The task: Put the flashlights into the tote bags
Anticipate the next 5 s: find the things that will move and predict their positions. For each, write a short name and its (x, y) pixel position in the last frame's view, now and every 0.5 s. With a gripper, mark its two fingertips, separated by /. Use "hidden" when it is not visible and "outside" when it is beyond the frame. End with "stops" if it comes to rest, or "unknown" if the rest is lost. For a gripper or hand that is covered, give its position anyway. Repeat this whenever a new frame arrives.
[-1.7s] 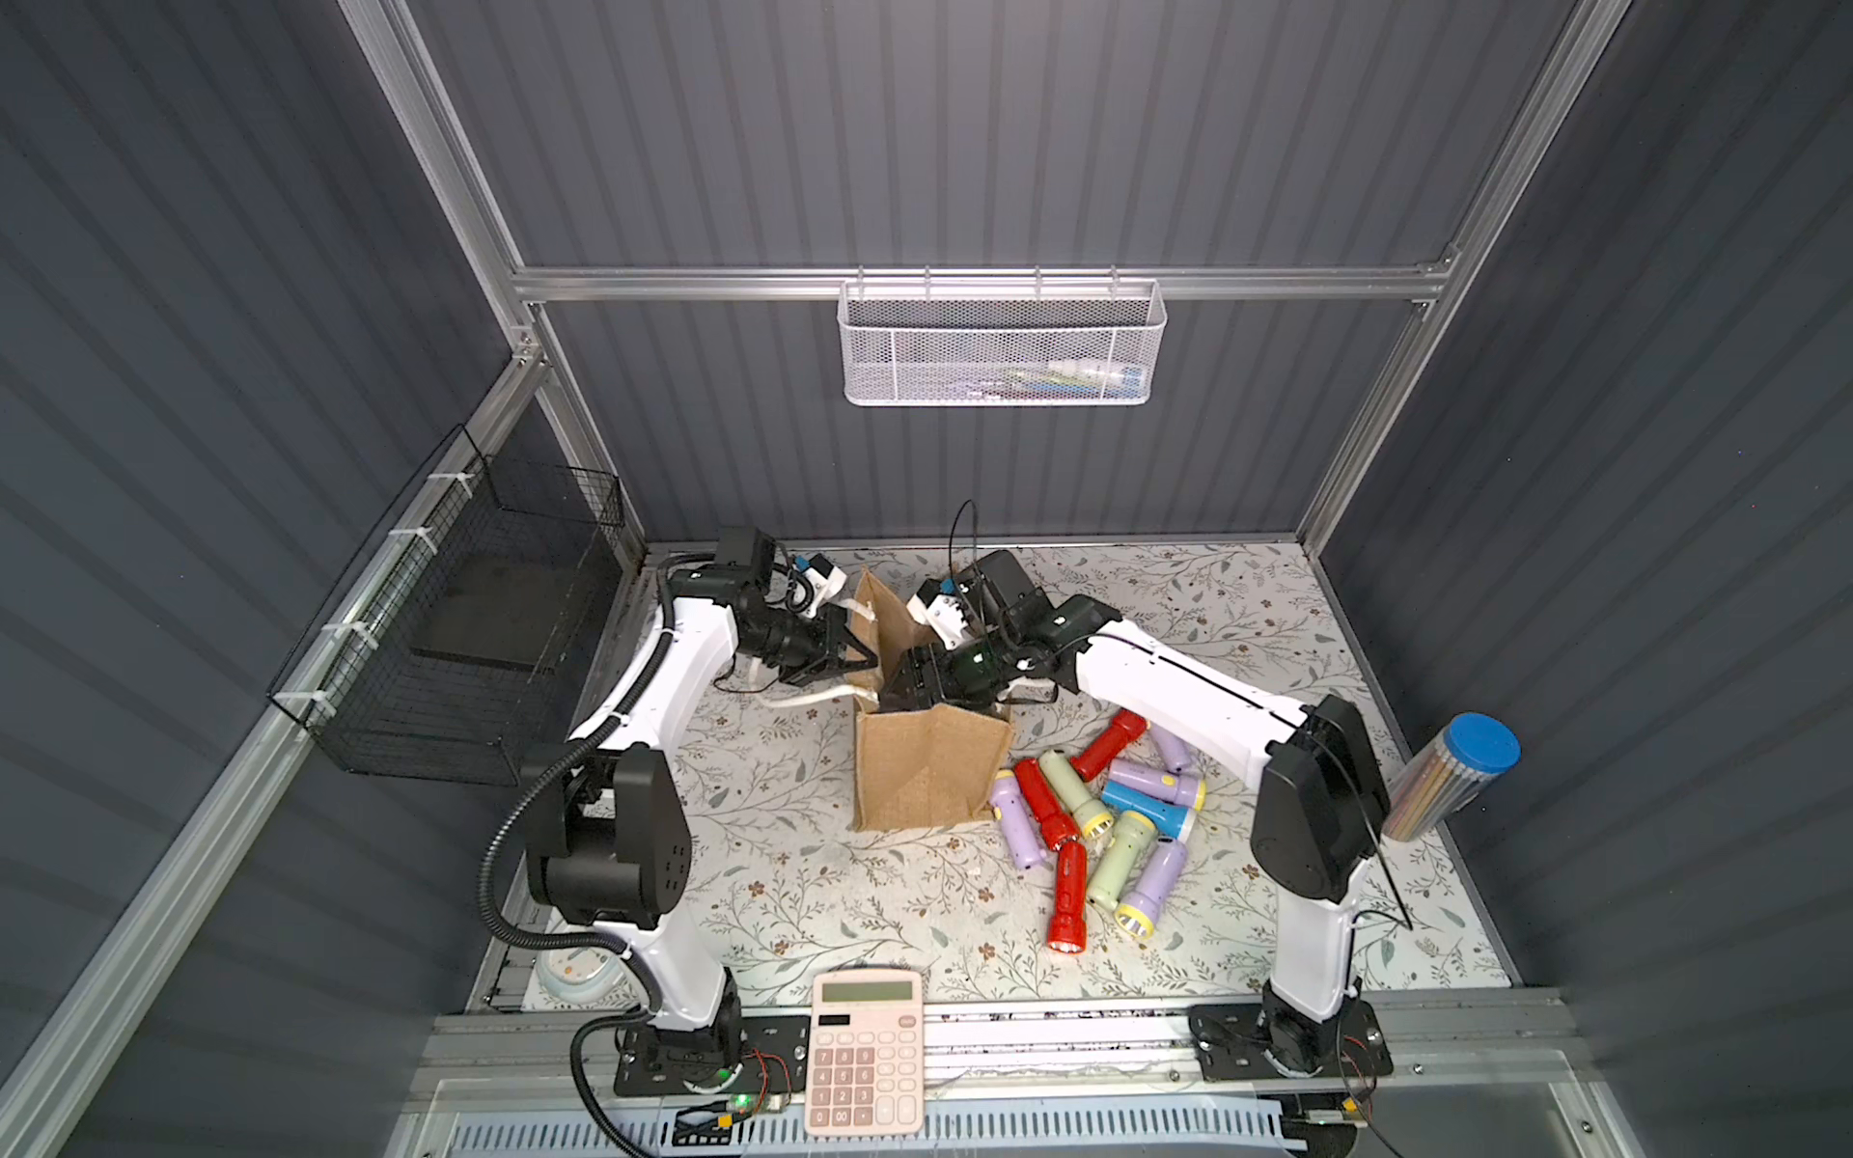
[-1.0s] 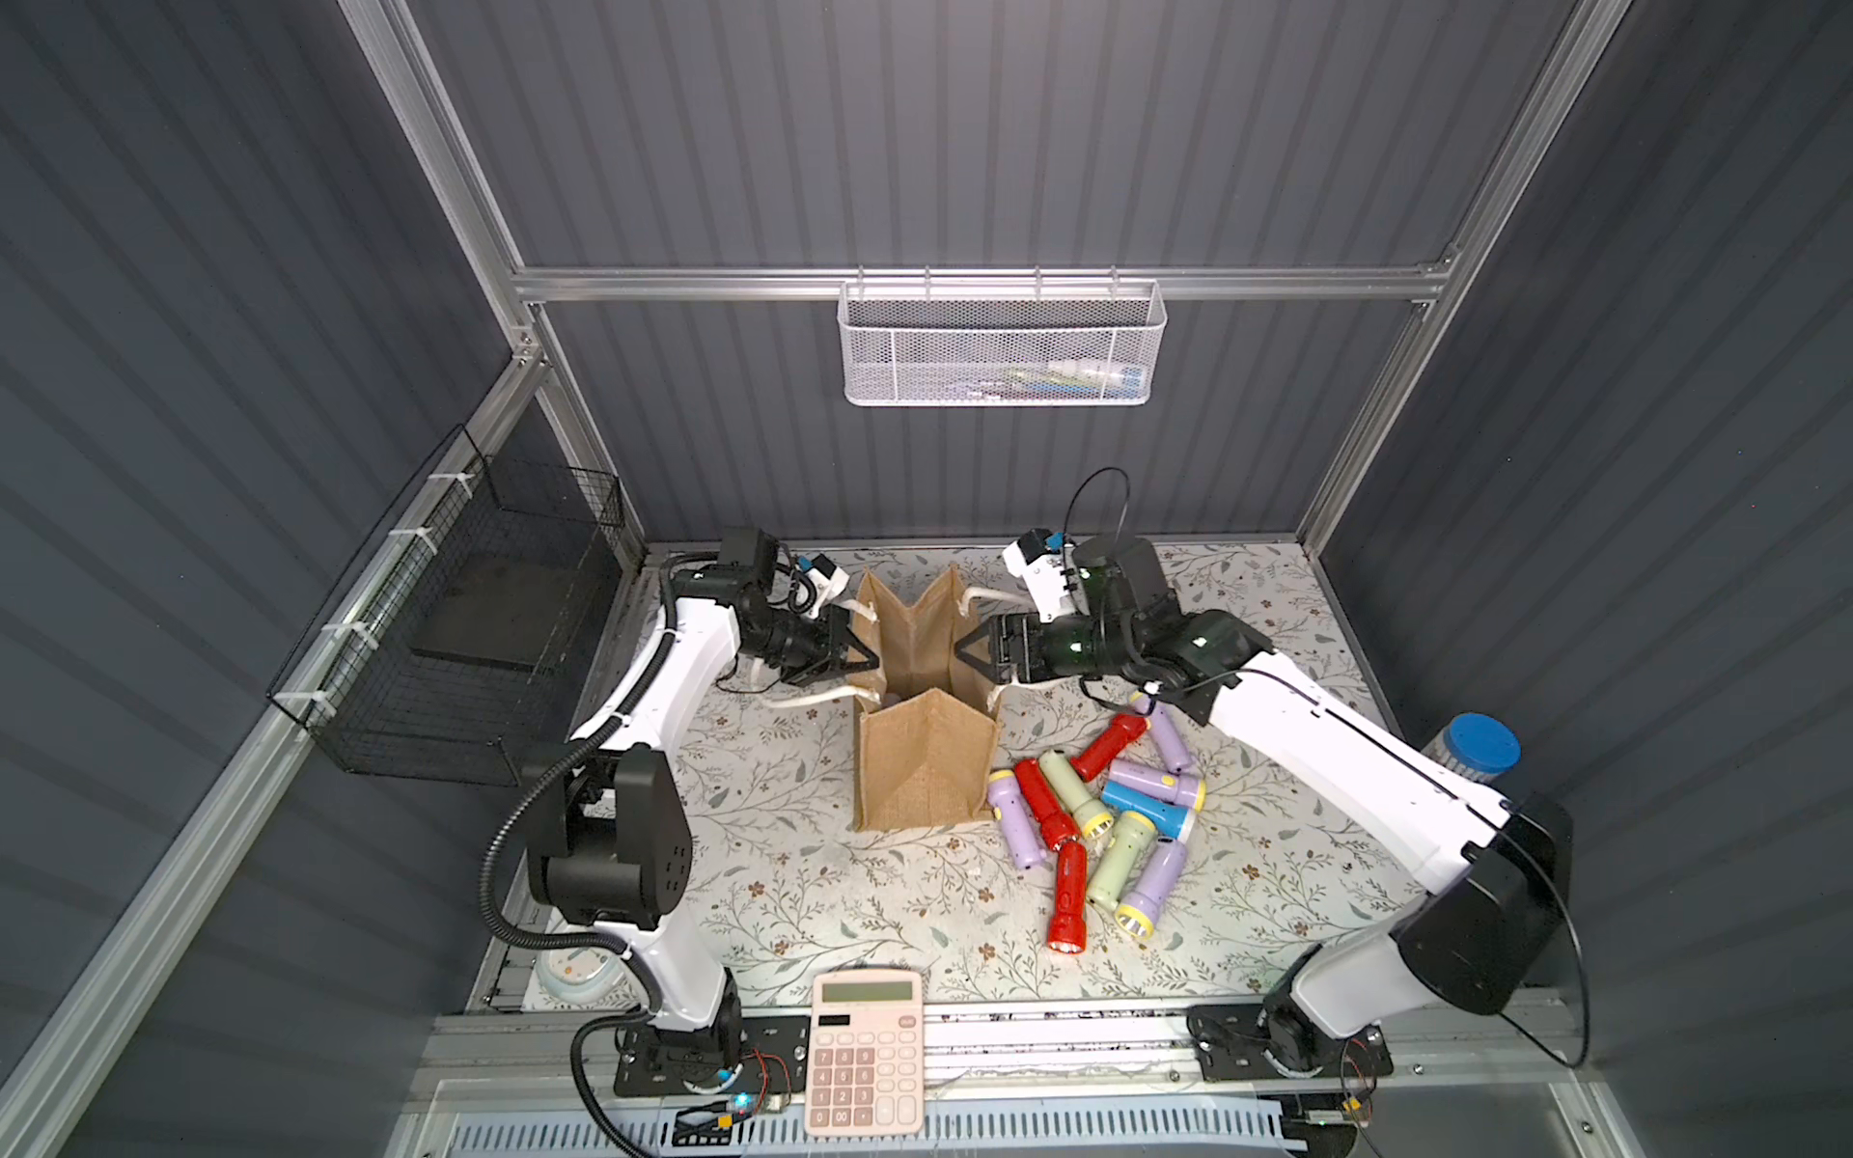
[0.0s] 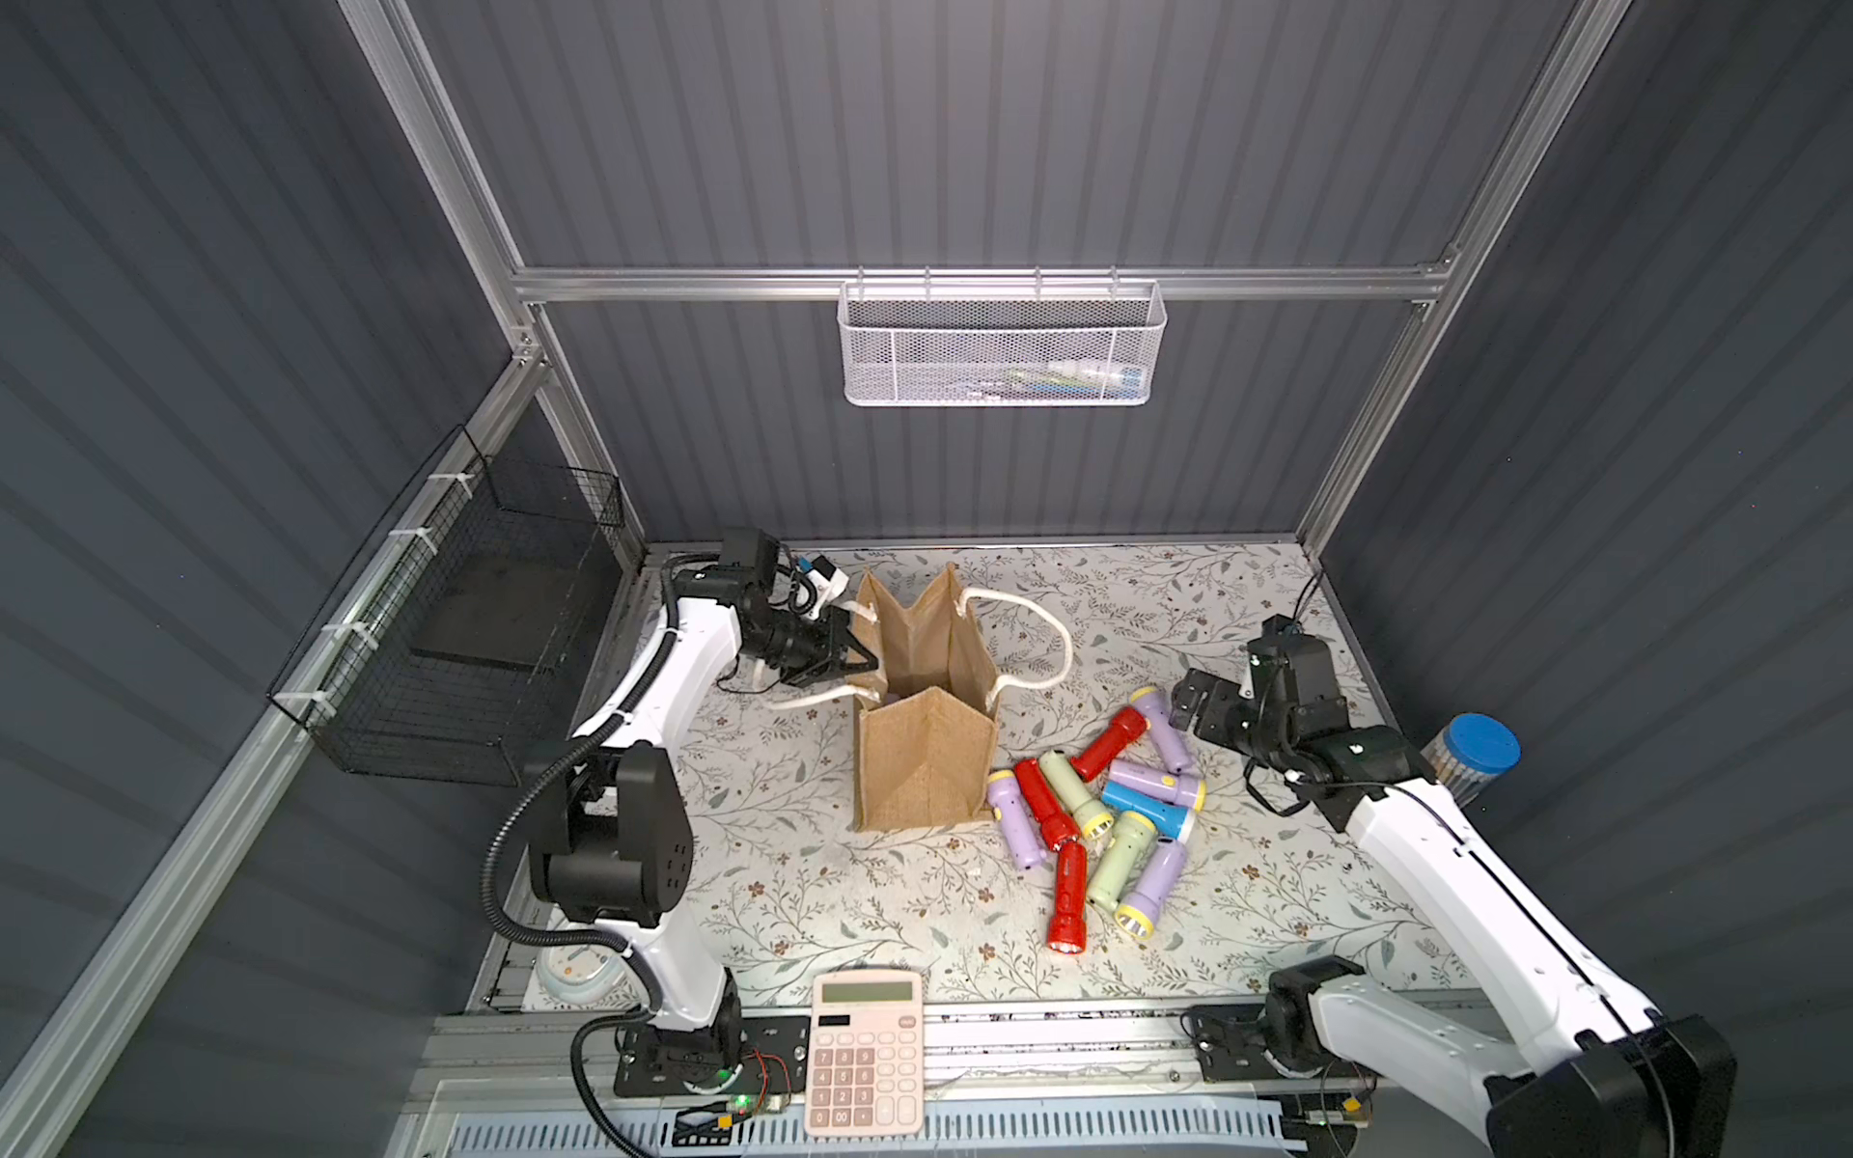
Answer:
purple flashlight: (1164, 732) (1164, 732) (1164, 732) (1164, 732) (1164, 732) (1164, 730) hidden (1173, 657) (1125, 586) (993, 553) (932, 598)
right gripper: (1173, 715)/(1184, 686) (1170, 722)/(1182, 694) (1167, 728)/(1179, 702) (1160, 739)/(1180, 718) (1152, 750)/(1181, 735) (1155, 750)/(1178, 738) (1164, 750)/(1187, 738) (1155, 689)/(1176, 677) (1099, 622)/(1126, 608) (973, 591)/(996, 576) (917, 630)/(942, 618)

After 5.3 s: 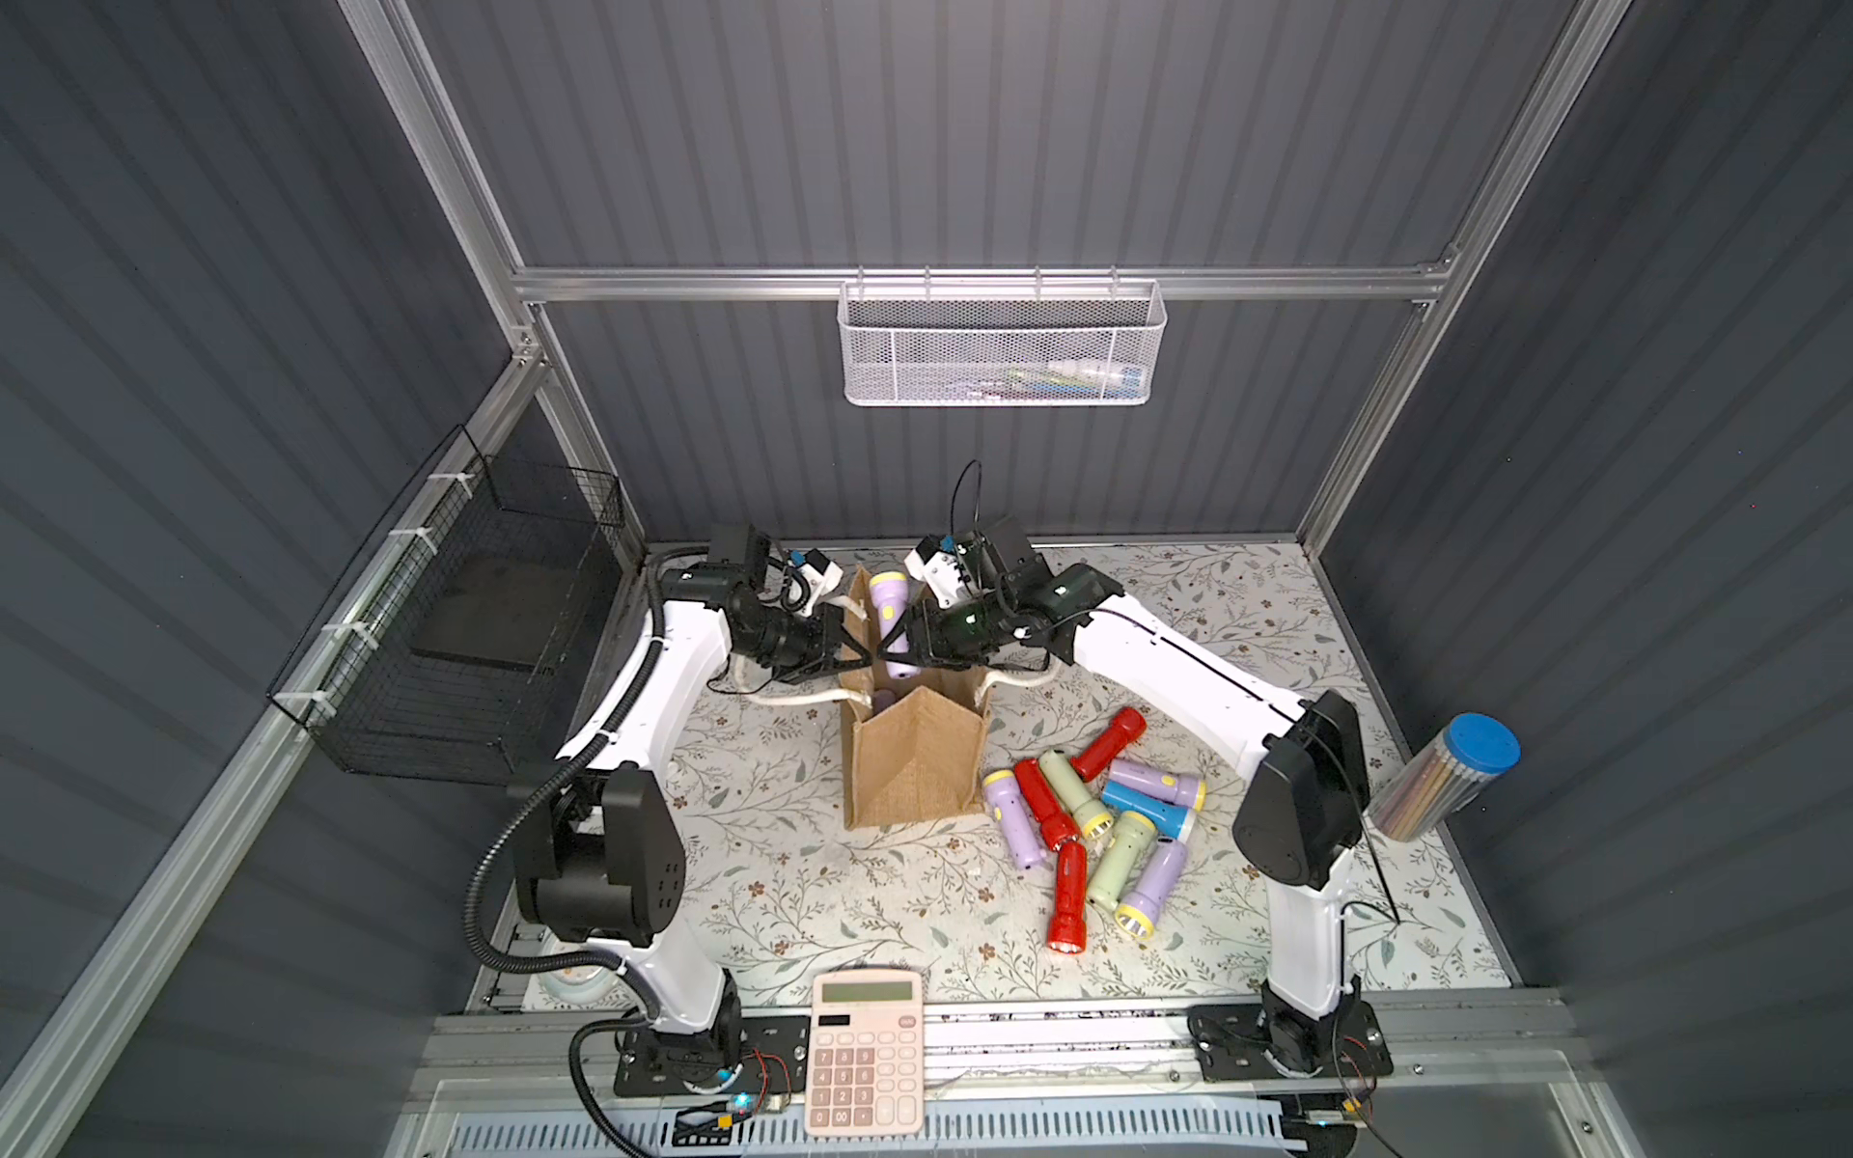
purple flashlight: (895, 625) (911, 677) (908, 677) hidden hidden hidden hidden hidden hidden hidden hidden
right gripper: (883, 654)/(909, 643) (902, 703)/(928, 692) (895, 710)/(923, 699) (896, 712)/(923, 700) (900, 715)/(926, 703) (897, 715)/(925, 703) (893, 715)/(924, 703) (883, 696)/(907, 680) (869, 663)/(880, 640) (955, 657)/(961, 637) (972, 720)/(988, 701)

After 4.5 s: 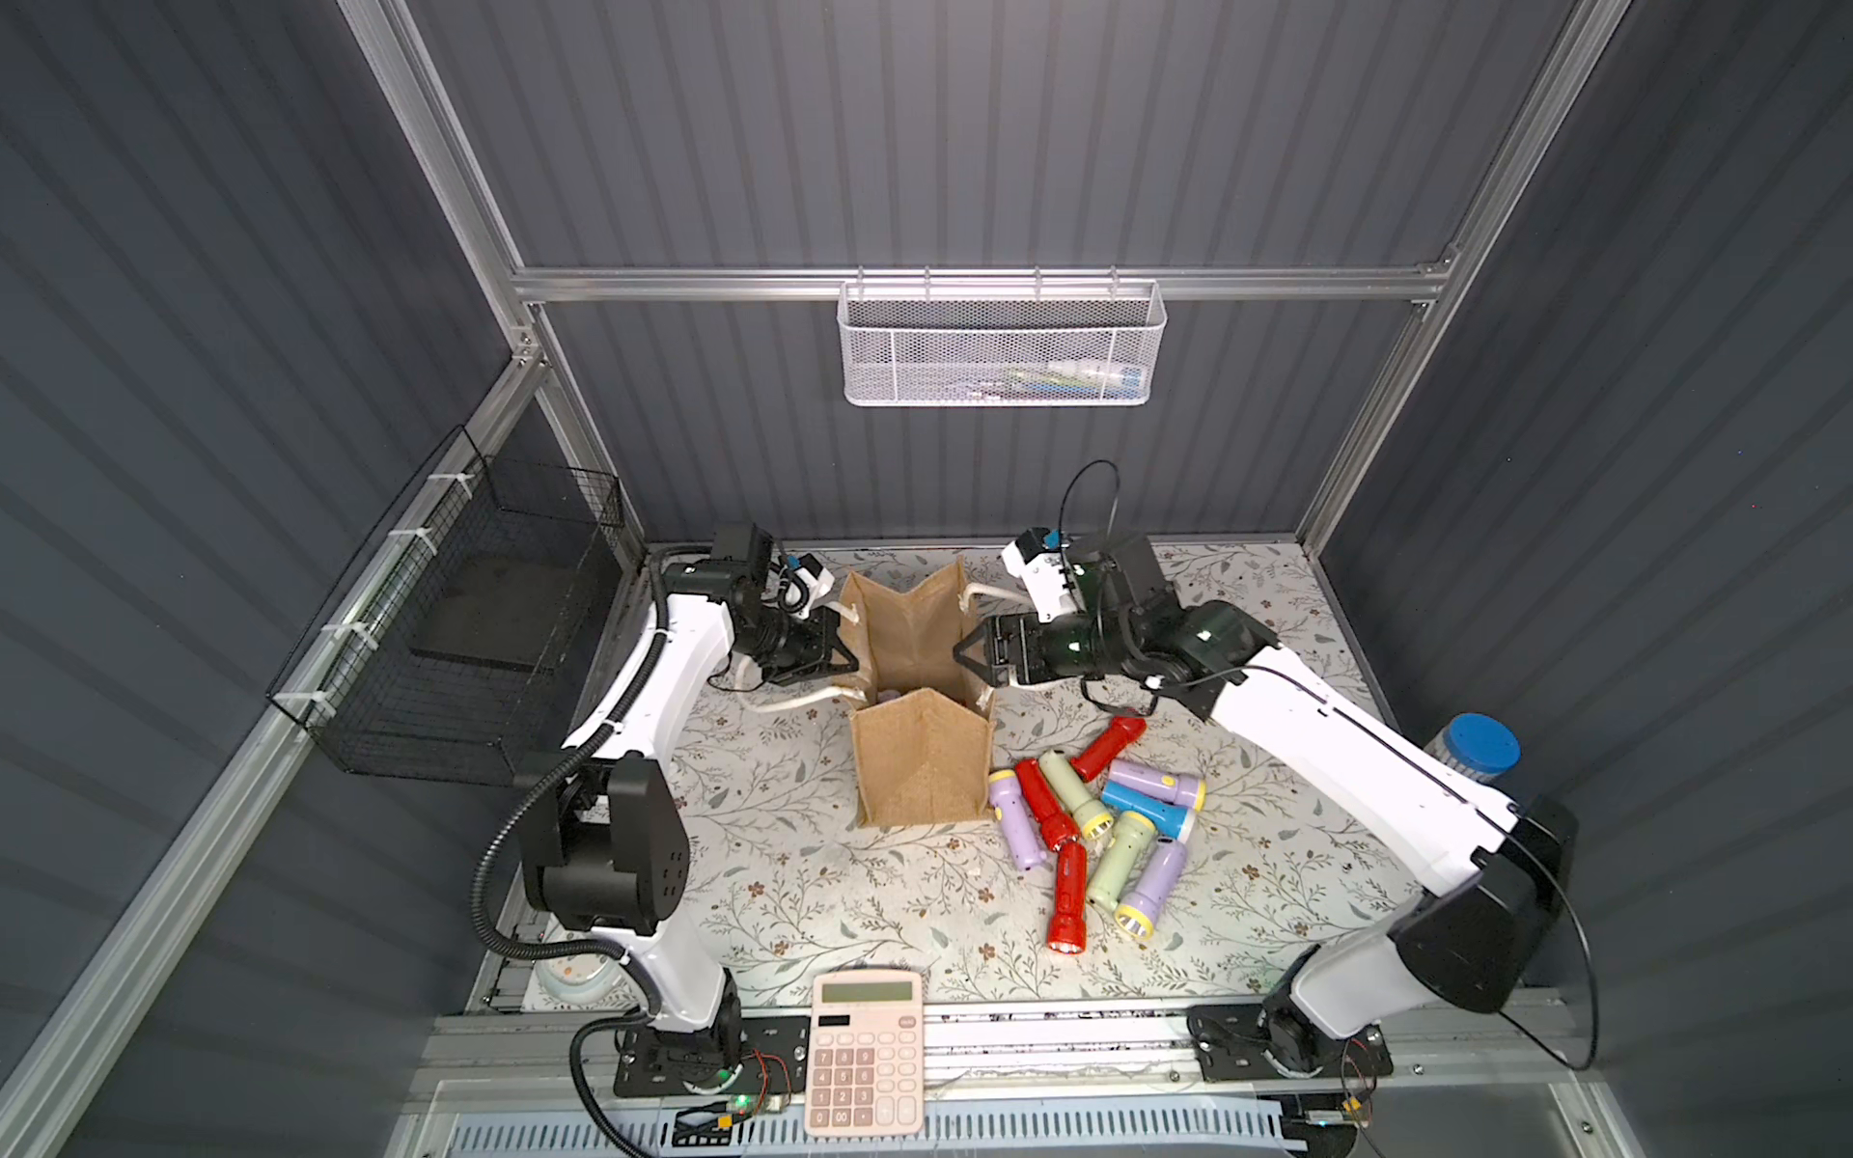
purple flashlight: (1016, 819) (1016, 819) (1016, 819) (1016, 819) (1016, 819) (1016, 819) (1022, 798) (1027, 777) (1061, 735) (1088, 649) (1013, 598)
left gripper: (860, 657)/(854, 669) (860, 656)/(854, 668) (860, 655)/(854, 667) (860, 654)/(854, 666) (860, 654)/(854, 666) (860, 654)/(854, 666) (860, 654)/(854, 666) (860, 654)/(854, 666) (864, 656)/(858, 667) (888, 664)/(882, 676) (898, 670)/(892, 682)
right gripper: (955, 657)/(961, 637) (972, 720)/(988, 701) (989, 783)/(1015, 765) (1000, 835)/(1037, 818) (999, 840)/(1036, 826) (1005, 845)/(1034, 834) (1009, 828)/(1038, 816) (1014, 810)/(1043, 798) (1041, 769)/(1071, 758) (1060, 683)/(1092, 676) (989, 631)/(1019, 624)

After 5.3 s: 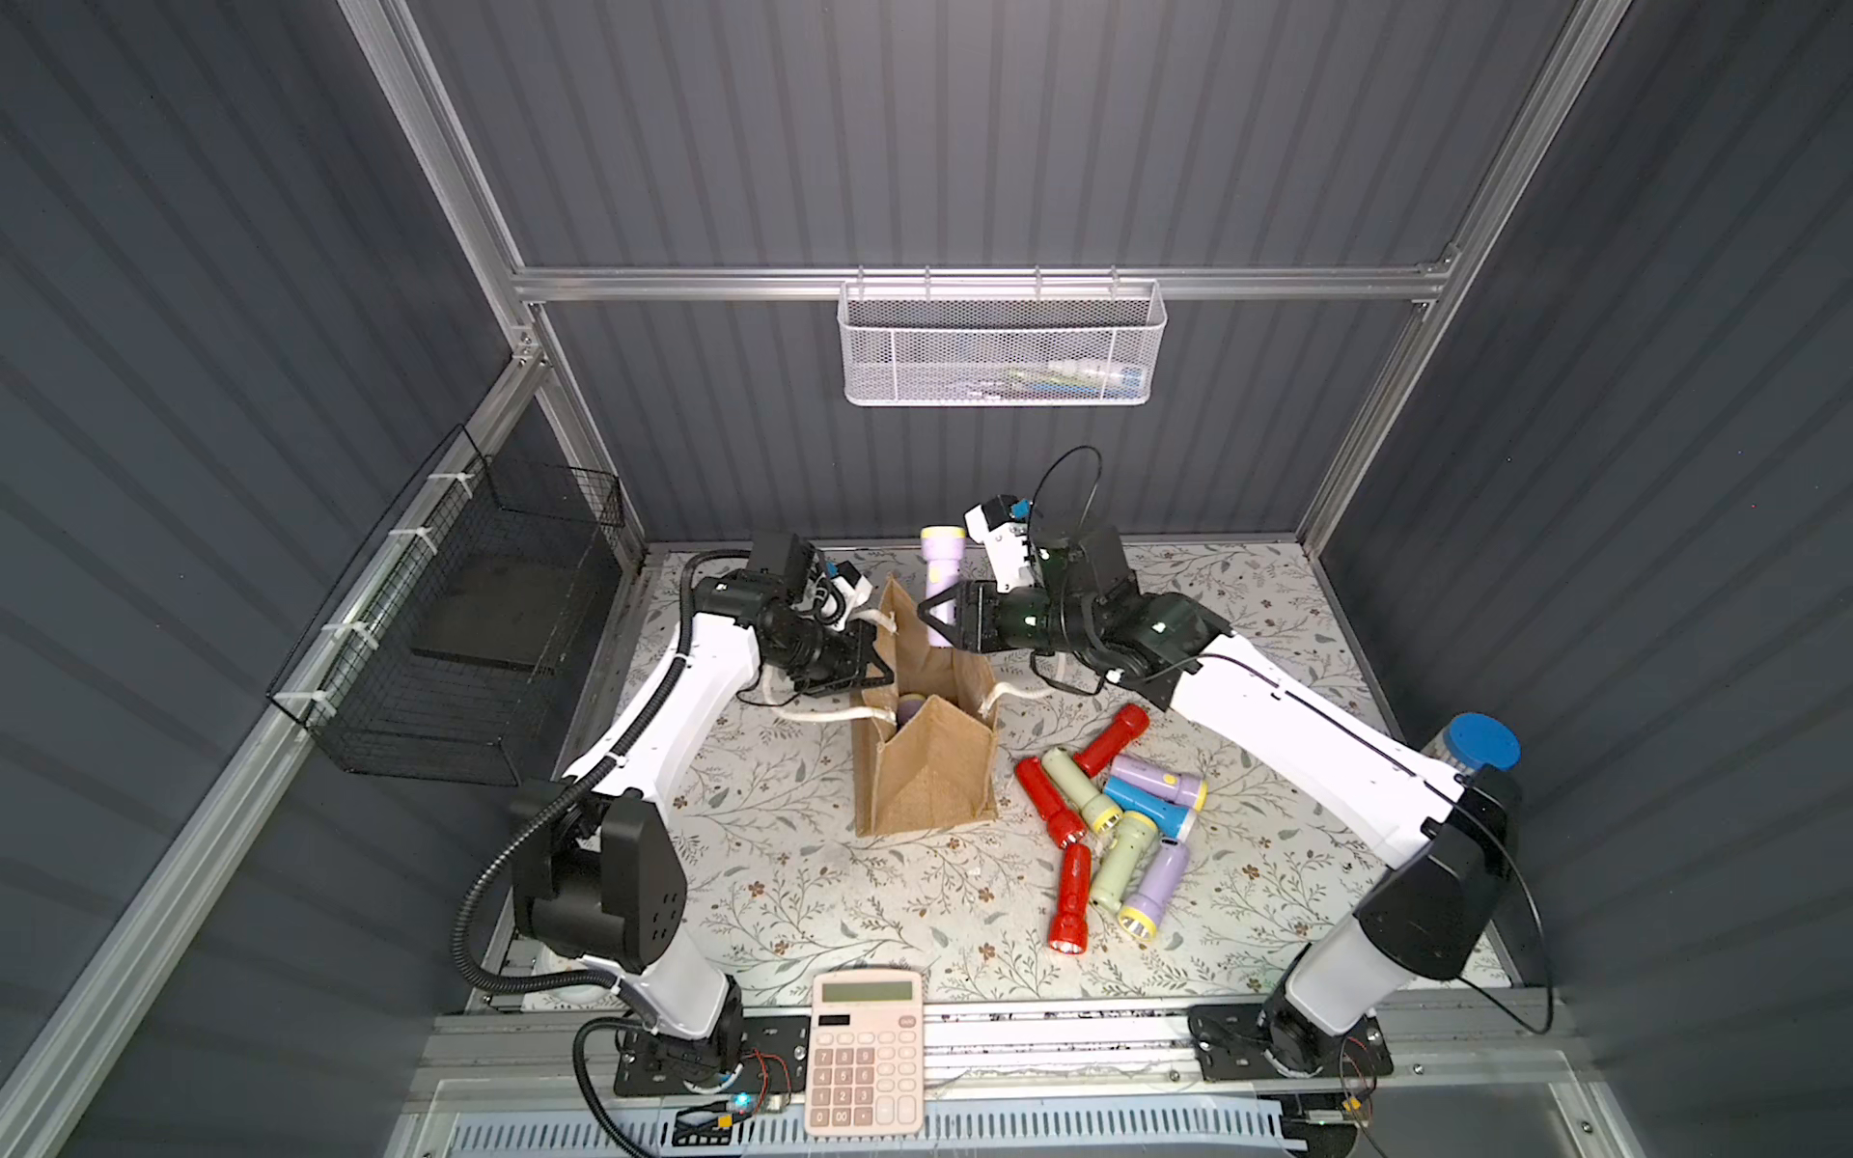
purple flashlight: (941, 585) (906, 637) (912, 675) (931, 696) (939, 712) (943, 720) hidden hidden hidden hidden hidden
right gripper: (921, 617)/(950, 608) (892, 660)/(921, 651) (898, 703)/(926, 692) (922, 716)/(948, 704) (930, 723)/(956, 712) (931, 725)/(961, 715) (928, 721)/(961, 708) (908, 709)/(929, 687) (899, 688)/(911, 664) (946, 667)/(952, 646) (1042, 685)/(1050, 664)

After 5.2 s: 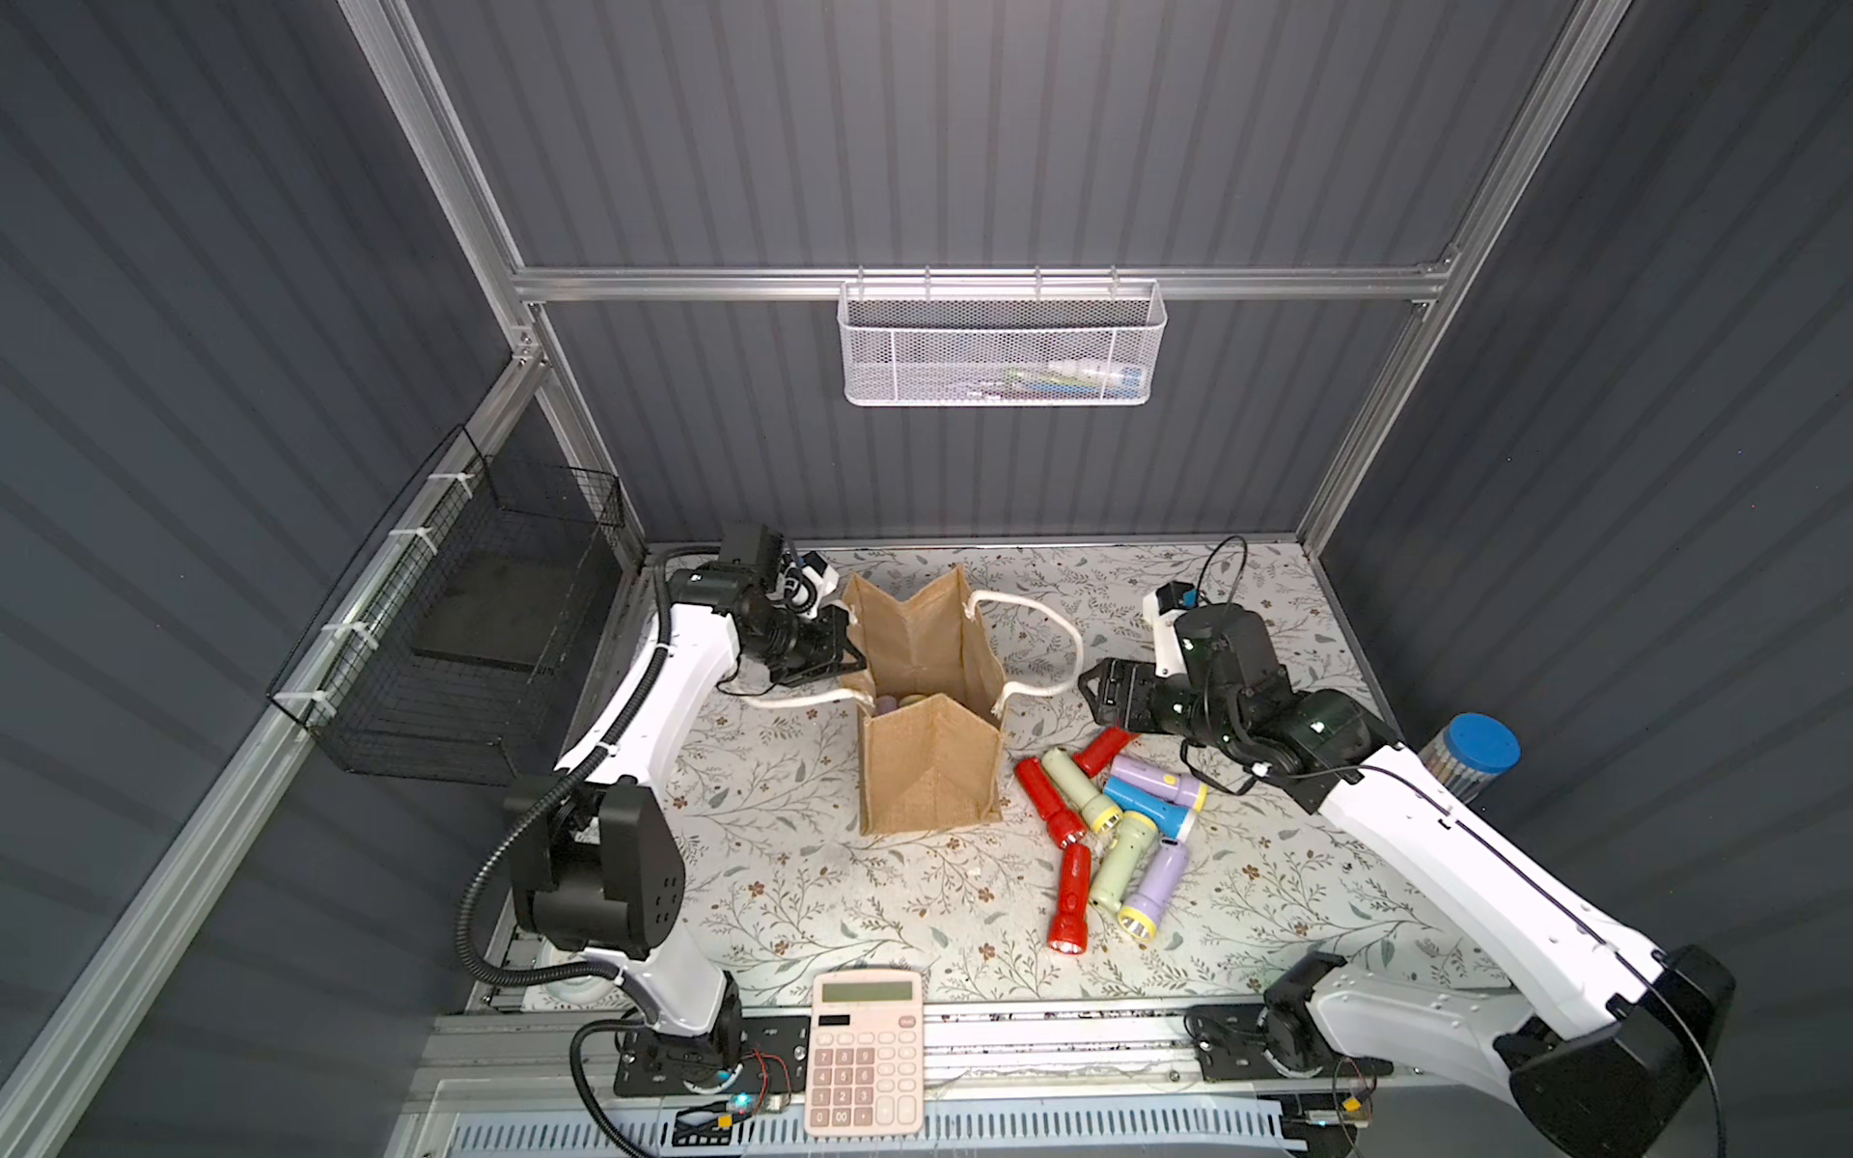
red flashlight: (1109, 744) (1109, 744) (1109, 744) (1109, 744) (1110, 743) (1113, 740) (1116, 737) (1127, 711) (1152, 648) (1154, 581) (1041, 593)
right gripper: (1080, 692)/(1089, 672) (1091, 707)/(1113, 702) (1068, 724)/(1109, 753) (1070, 733)/(1114, 761) (1077, 741)/(1118, 763) (1087, 743)/(1118, 760) (1090, 742)/(1120, 757) (1101, 725)/(1130, 737) (1126, 683)/(1152, 689) (1126, 616)/(1154, 620) (1020, 630)/(1047, 627)

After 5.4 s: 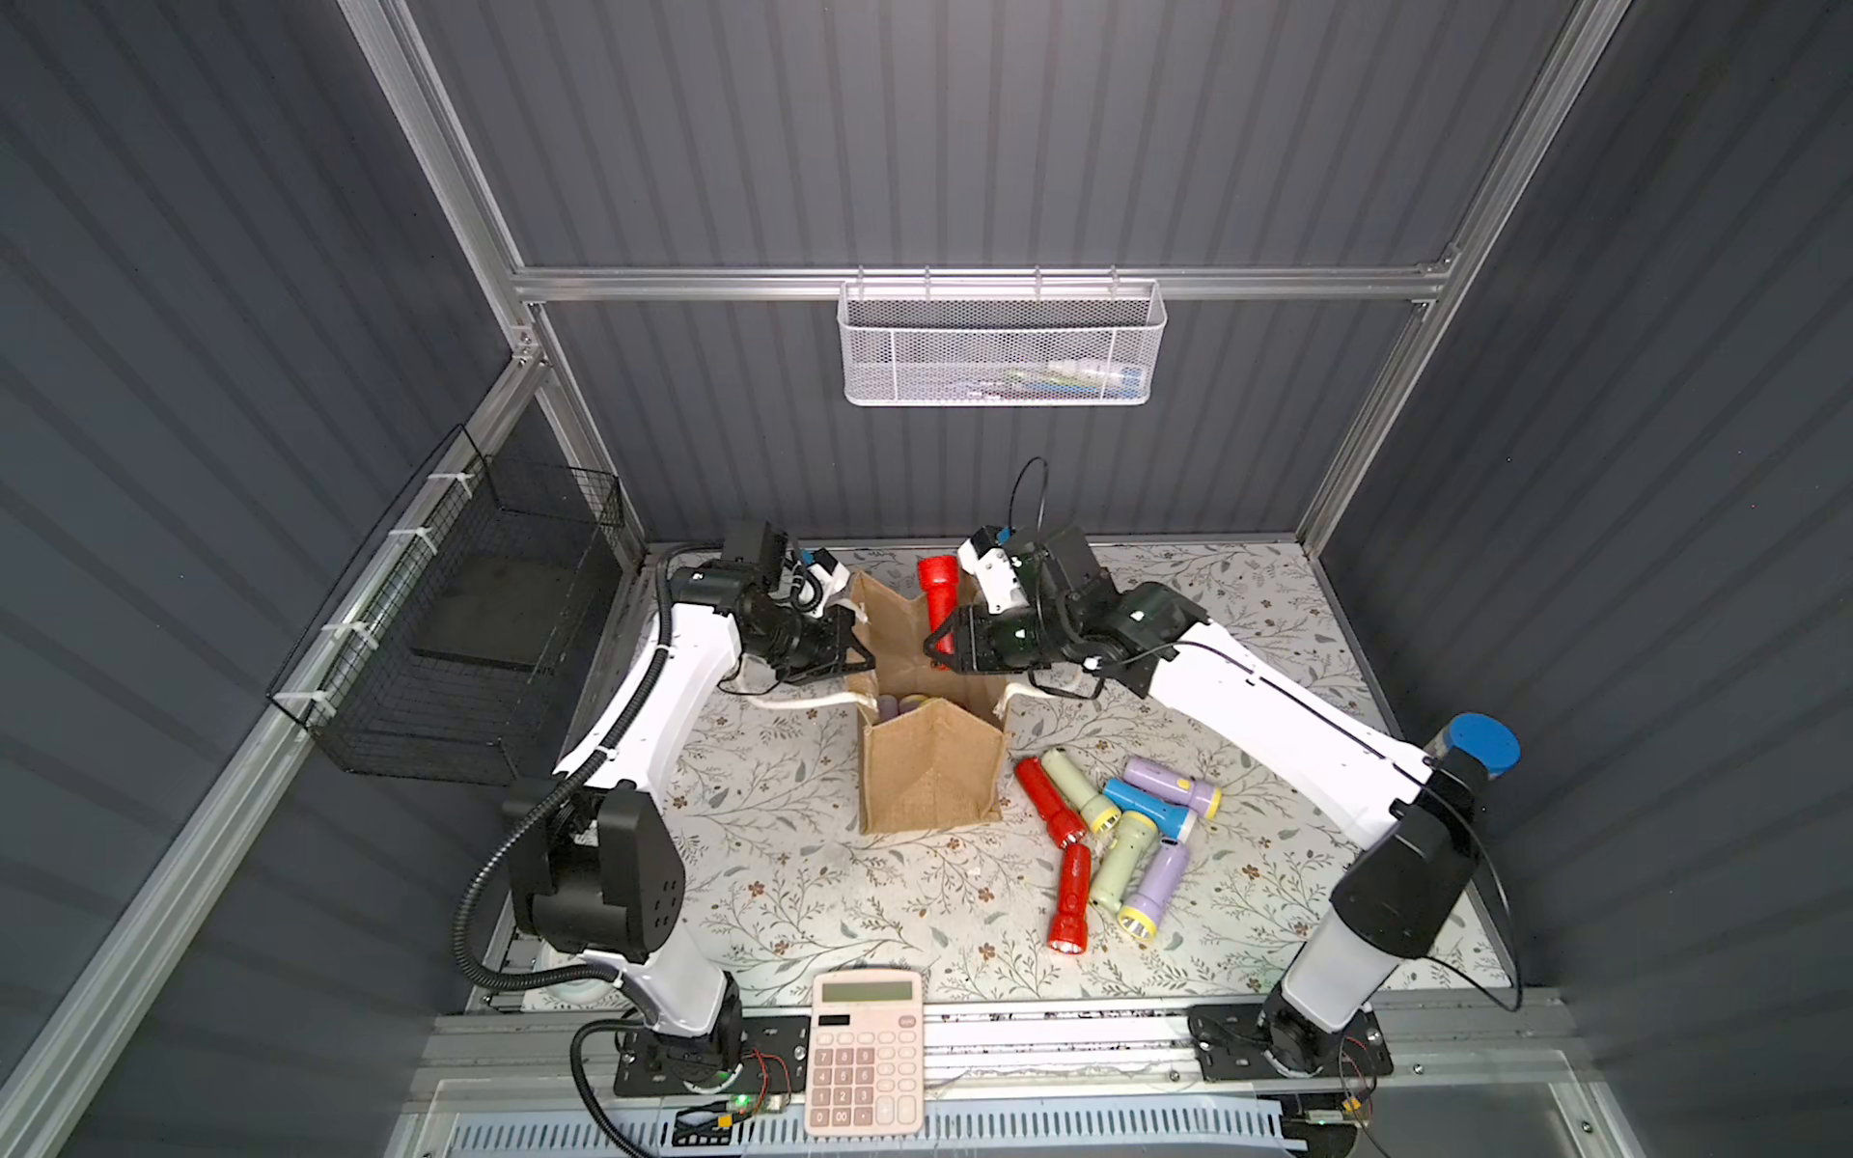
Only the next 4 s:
red flashlight: (941, 608) (907, 658) (912, 706) (907, 720) stops
right gripper: (926, 648)/(953, 640) (899, 690)/(927, 679) (906, 727)/(932, 715) (903, 730)/(930, 717) (906, 700)/(928, 682) (975, 673)/(988, 649) (1112, 688)/(1127, 662) (1156, 748)/(1176, 732) (1143, 755)/(1175, 793)

